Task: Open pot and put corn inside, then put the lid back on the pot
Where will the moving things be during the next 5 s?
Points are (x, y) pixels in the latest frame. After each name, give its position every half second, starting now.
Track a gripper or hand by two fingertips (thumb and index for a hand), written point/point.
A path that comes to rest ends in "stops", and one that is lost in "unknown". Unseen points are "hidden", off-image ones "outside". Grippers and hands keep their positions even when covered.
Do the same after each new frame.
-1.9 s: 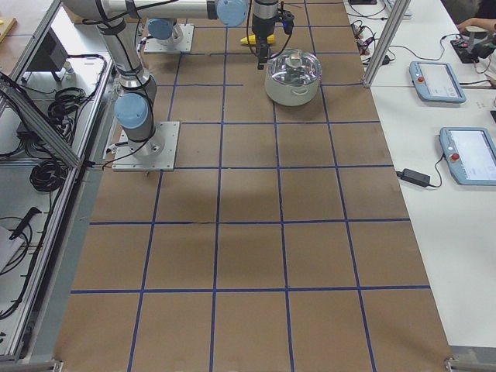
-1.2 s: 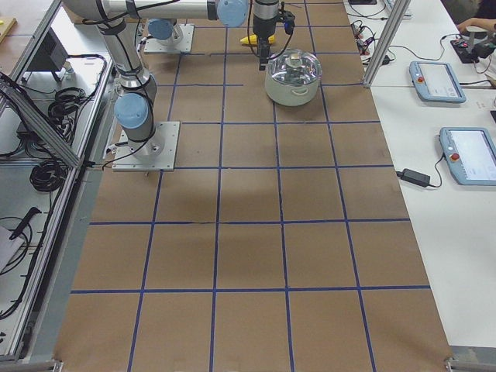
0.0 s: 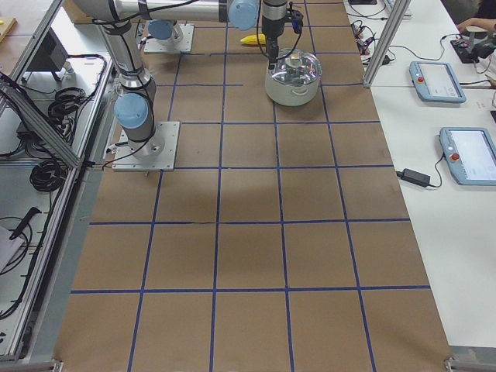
robot's right gripper: (269, 54)/(271, 69) (284, 51)/(289, 66) (289, 52)/(293, 66) (288, 52)/(292, 65) (287, 50)/(291, 64) (290, 51)/(294, 64) (291, 53)/(295, 66) (292, 57)/(294, 65) (293, 57)/(295, 64) (298, 51)/(300, 58) (304, 50)/(307, 58)

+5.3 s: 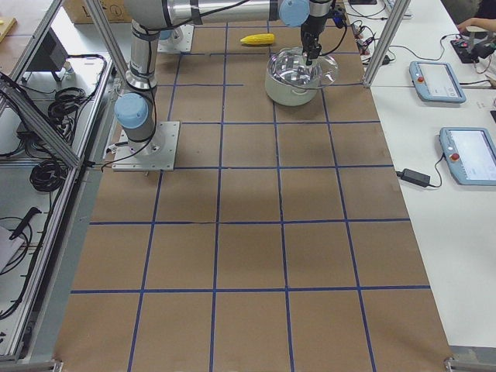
glass pot lid: (307, 69) (294, 67) (280, 66) (267, 67) (260, 69) stops
yellow corn cob: (257, 40) (257, 40) (257, 40) (257, 40) (257, 40) (257, 40) (257, 40) (257, 40) (259, 38) (265, 31) (273, 27)
hand on the right: (461, 29)/(456, 27) (461, 29)/(456, 27) (461, 29)/(456, 27) (461, 29)/(456, 27) (461, 29)/(456, 27) (461, 29)/(456, 27) (461, 28)/(456, 26) (459, 22)/(455, 19) (457, 17)/(453, 13) outside outside
robot's left gripper: outside/(279, 2) (279, 14)/(282, 24) (277, 24)/(280, 34) (272, 29)/(274, 38) (267, 29)/(269, 39) (264, 31)/(266, 41) (262, 33)/(264, 43) (263, 34)/(264, 43) (264, 37)/(265, 41) (271, 23)/(272, 26) (279, 3)/(281, 5)
robot's right gripper: (305, 57)/(309, 66) (299, 57)/(302, 66) (282, 54)/(285, 63) (266, 54)/(269, 63) (258, 57)/(260, 66) stops

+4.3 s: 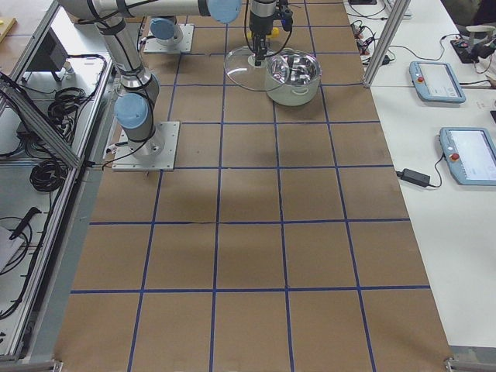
glass pot lid: (257, 68) (257, 68) (257, 68) (258, 68) (258, 68) (258, 68) (259, 68) (263, 67) (266, 66) (271, 66) (279, 66)
yellow corn cob: (263, 33) (270, 28) (278, 24) (283, 32) (287, 47) (288, 52) (289, 58) (290, 64) (291, 70) (291, 74) (291, 74)
robot's left gripper: (268, 32)/(269, 35) (277, 6)/(278, 9) (283, 11)/(285, 13) (285, 31)/(287, 33) (291, 45)/(293, 47) (293, 51)/(295, 53) (294, 52)/(298, 55) (294, 36)/(303, 45) (292, 9)/(297, 18) outside outside
robot's right gripper: (256, 56)/(258, 65) (256, 56)/(258, 65) (256, 56)/(258, 65) (256, 56)/(259, 65) (257, 56)/(259, 65) (257, 56)/(259, 65) (257, 56)/(259, 65) (257, 56)/(259, 65) (262, 56)/(264, 65) (272, 53)/(273, 61) (276, 55)/(277, 63)

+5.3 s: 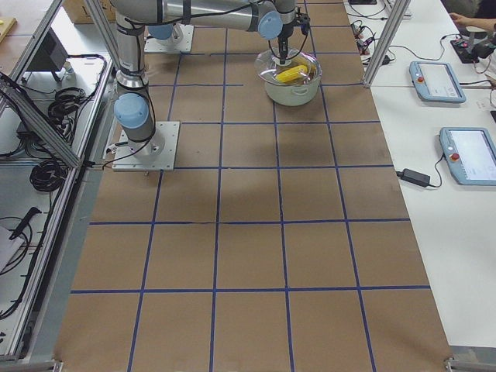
glass pot lid: (284, 67) (287, 68) (290, 69) (292, 70) (292, 69) (292, 67) (292, 67) (292, 67) (294, 67) stops
hand on the right: (455, 20)/(449, 15) (457, 24)/(452, 19) (459, 27)/(454, 24) (461, 30)/(456, 28) stops
robot's right gripper: (281, 56)/(282, 64) (289, 57)/(290, 64) (291, 59)/(292, 66) (291, 58)/(292, 66) (292, 55)/(293, 63) (292, 56)/(292, 63) (291, 56)/(292, 63) (291, 57)/(292, 65) (295, 57)/(296, 65) (294, 56)/(295, 66) (297, 50)/(299, 64)

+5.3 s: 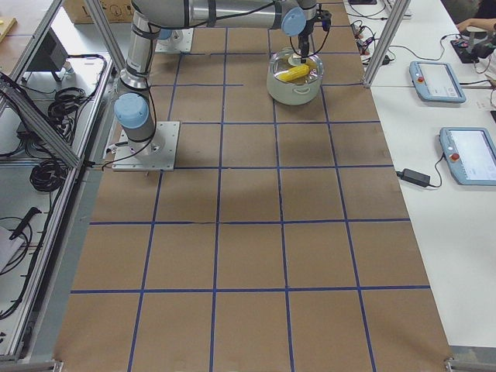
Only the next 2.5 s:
robot's right gripper: (301, 49)/(304, 62) (302, 46)/(306, 60) (295, 48)/(300, 63) (276, 51)/(280, 67) (266, 52)/(268, 68) (265, 52)/(267, 67)

